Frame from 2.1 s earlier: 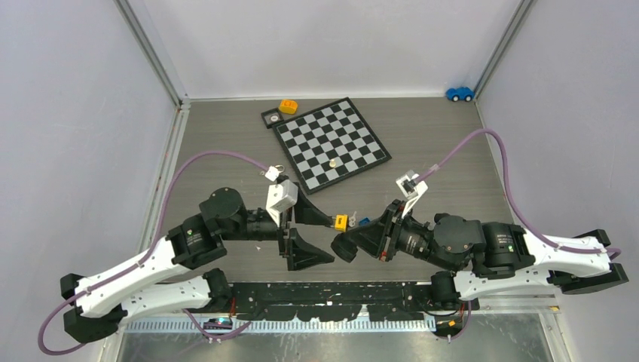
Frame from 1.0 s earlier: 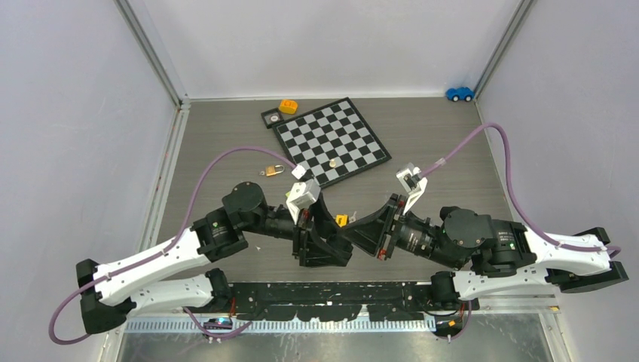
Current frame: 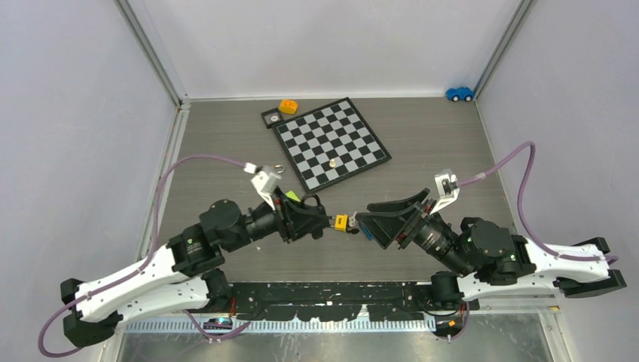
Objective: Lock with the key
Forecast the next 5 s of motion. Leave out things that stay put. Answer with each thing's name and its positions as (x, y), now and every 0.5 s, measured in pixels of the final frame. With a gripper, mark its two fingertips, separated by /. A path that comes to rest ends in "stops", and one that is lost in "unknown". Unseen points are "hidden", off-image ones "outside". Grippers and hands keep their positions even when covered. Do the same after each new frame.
black padlock with key: (313, 216) (290, 201) (273, 190) (267, 190) (261, 190) (259, 188) (258, 186) (258, 187) (259, 188) (260, 190) (262, 193)
robot's left gripper: (320, 210)/(325, 215) (283, 185)/(285, 185) (281, 183)/(283, 182) (272, 185)/(273, 183) (269, 184)/(270, 183) (270, 184)/(270, 182) (267, 181)/(266, 178) (265, 180)/(264, 177) (268, 182)/(267, 179) (271, 186)/(271, 183) (272, 188)/(272, 185)
robot's right gripper: (354, 215)/(365, 205) (320, 224)/(327, 218) (302, 214)/(306, 212) (295, 196)/(297, 197) (285, 202)/(286, 203) (282, 204)/(282, 204) (277, 201)/(278, 201) (275, 200)/(277, 200) (278, 204)/(281, 202) (282, 209)/(293, 202) (298, 218)/(311, 205)

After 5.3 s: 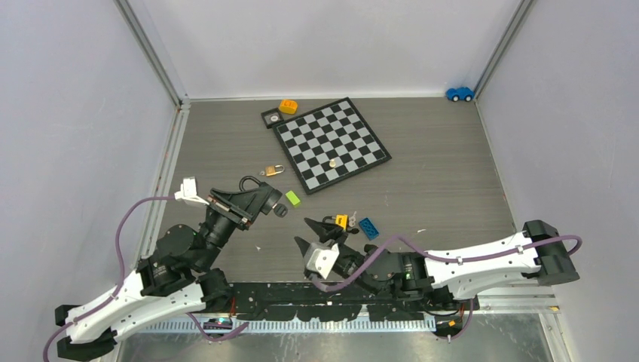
black padlock with key: (263, 195) (261, 195) (259, 194) (258, 194) (256, 192) (257, 195) (260, 203) (275, 213) (292, 224) (304, 232) (304, 232)
robot's left gripper: (271, 189)/(272, 186) (268, 189)/(268, 185) (267, 188)/(267, 185) (267, 189)/(267, 185) (266, 187)/(266, 184) (264, 189)/(264, 185) (265, 191)/(266, 190) (289, 210)/(292, 217) (313, 231)/(316, 239) stops
robot's right gripper: (297, 235)/(305, 218) (280, 228)/(286, 213) (277, 218)/(282, 205) (274, 211)/(277, 200) (275, 202)/(276, 201) (274, 220)/(282, 204) (296, 218)/(308, 202) (328, 206)/(342, 196) (341, 216)/(352, 204) (337, 219)/(349, 207) (336, 220)/(348, 208)

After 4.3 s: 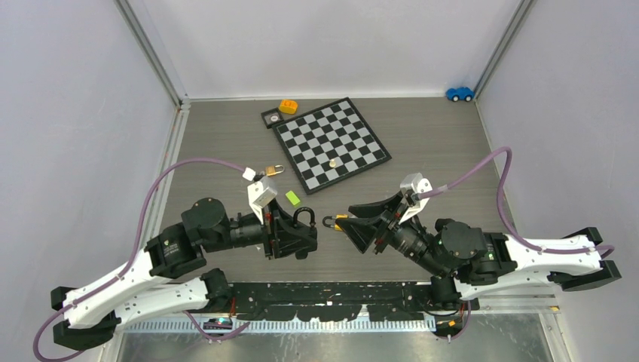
black padlock with key: (304, 232) (304, 232) (304, 232) (308, 236) (312, 242) (315, 245) (318, 248) (319, 240) (320, 231) (320, 219) (310, 198)
robot's left gripper: (313, 232)/(316, 240) (313, 232)/(316, 240) (313, 232)/(316, 240) (319, 238)/(322, 246) (321, 245)/(324, 253) (323, 247)/(325, 255) (324, 250)/(327, 258) (323, 245)/(325, 253) (315, 211)/(317, 236) (299, 193)/(304, 216) (281, 171)/(286, 195)
robot's right gripper: (337, 219)/(349, 207) (336, 220)/(348, 208) (336, 220)/(348, 208) (324, 230)/(336, 211) (329, 225)/(342, 205) (321, 236)/(331, 216) (321, 232)/(327, 220) (324, 228)/(325, 225) (334, 218)/(335, 216) (330, 210)/(331, 208) (329, 184)/(330, 182)

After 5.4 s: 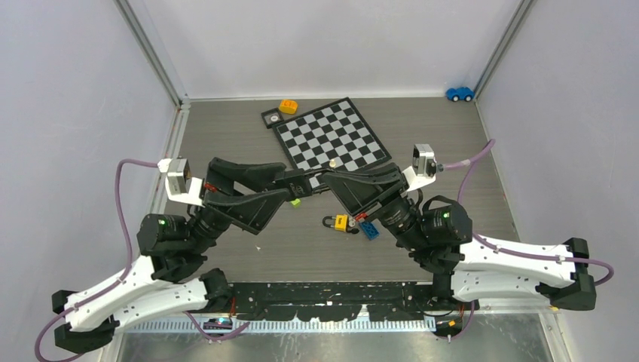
black padlock with key: (303, 182) (304, 178) (306, 175) (304, 179) (302, 185) (302, 194) (304, 206) (304, 211) (302, 209) (300, 205) (300, 201)
robot's left gripper: (287, 164)/(290, 188) (292, 163)/(294, 178) (302, 161)/(303, 175) (305, 161)/(305, 175) (303, 163)/(304, 172) (306, 170)/(308, 178) (312, 190)/(315, 198) (308, 188)/(313, 195) (307, 186)/(312, 194) (306, 185)/(311, 192) (303, 178)/(308, 184)
robot's right gripper: (324, 173)/(324, 171) (331, 164)/(331, 162) (330, 161)/(330, 159) (330, 166)/(330, 165) (324, 173)/(323, 172) (322, 193)/(323, 190) (329, 205)/(334, 199) (324, 212)/(334, 205) (320, 207)/(329, 203) (323, 205)/(323, 205) (316, 200)/(316, 199)

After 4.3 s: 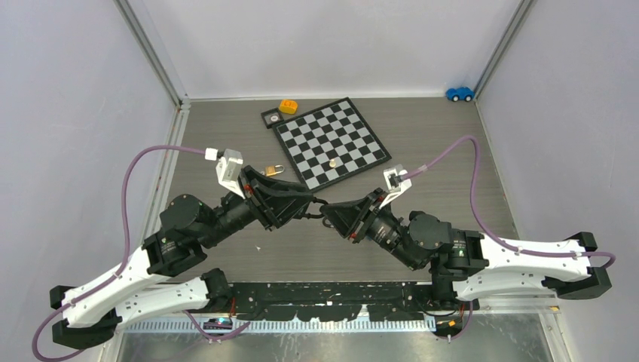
black padlock with key: (301, 207) (300, 203) (300, 198) (300, 194) (300, 190) (300, 185) (300, 180) (302, 176) (309, 174) stops
robot's left gripper: (307, 186)/(312, 193) (304, 181)/(309, 187) (301, 173)/(307, 179) (299, 167)/(305, 173) (308, 167)/(314, 174) (314, 167)/(320, 173) (312, 161)/(318, 166) (312, 155)/(318, 160) (318, 154)/(324, 160) (333, 163)/(338, 168) (333, 166)/(340, 172)
robot's right gripper: (323, 206)/(326, 204) (317, 202)/(318, 202) (314, 194)/(315, 193) (309, 191)/(309, 191) (315, 191)/(316, 191) (320, 187)/(321, 187) (316, 180)/(317, 180) (311, 177)/(313, 176) (318, 175)/(320, 174) (324, 171)/(326, 170) (327, 175)/(330, 174)

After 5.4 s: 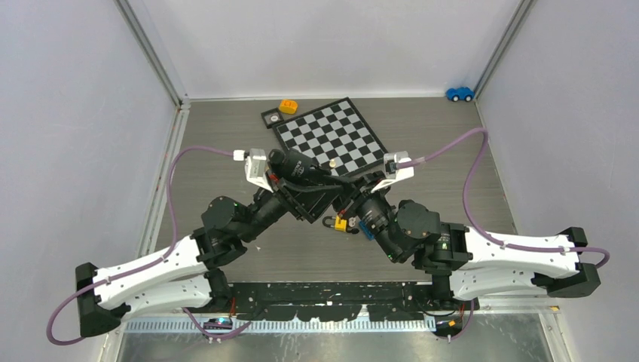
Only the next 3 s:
black padlock with key: (305, 169) (304, 185) (367, 254) (409, 257) (441, 238) stops
robot's left gripper: (335, 175)/(346, 190) (330, 194)/(343, 211) (324, 209)/(336, 226) (314, 206)/(329, 222) (299, 212)/(326, 220) (292, 212)/(318, 214) (305, 213)/(331, 214)
robot's right gripper: (324, 177)/(327, 177) (327, 194)/(329, 194) (340, 190)/(341, 190) (356, 190)/(356, 190) (366, 205)/(372, 206) (407, 198)/(419, 206) (435, 195)/(450, 209)

